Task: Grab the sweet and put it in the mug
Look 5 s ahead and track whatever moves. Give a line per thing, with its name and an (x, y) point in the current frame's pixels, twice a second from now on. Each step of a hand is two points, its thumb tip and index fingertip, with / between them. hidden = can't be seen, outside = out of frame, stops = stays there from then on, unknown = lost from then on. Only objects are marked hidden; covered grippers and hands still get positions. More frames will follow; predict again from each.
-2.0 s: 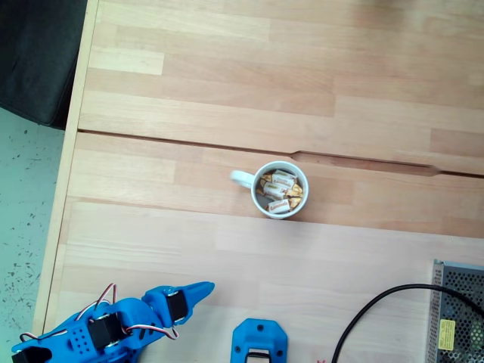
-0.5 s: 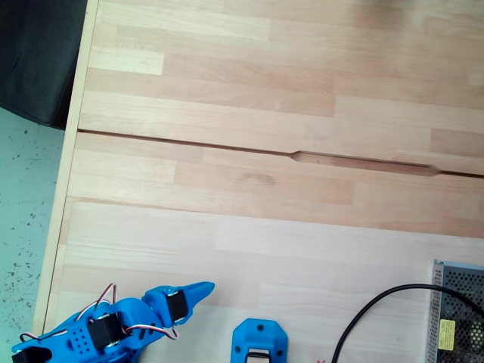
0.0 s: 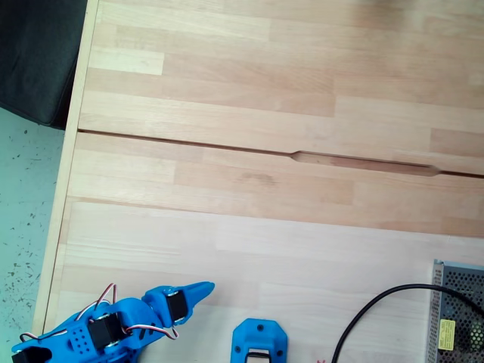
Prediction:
white mug: hidden hidden (259, 191) (279, 189) (306, 191) (314, 191) stops
white and gold wrapped sweet: hidden hidden hidden hidden hidden hidden hidden (232, 245) (201, 228) stops
human hand: outside outside (225, 188)/(289, 195) (248, 179)/(309, 196) (281, 190)/(329, 204) (302, 229)/(321, 216) outside (248, 253)/(248, 259) (248, 252)/(280, 244) outside outside

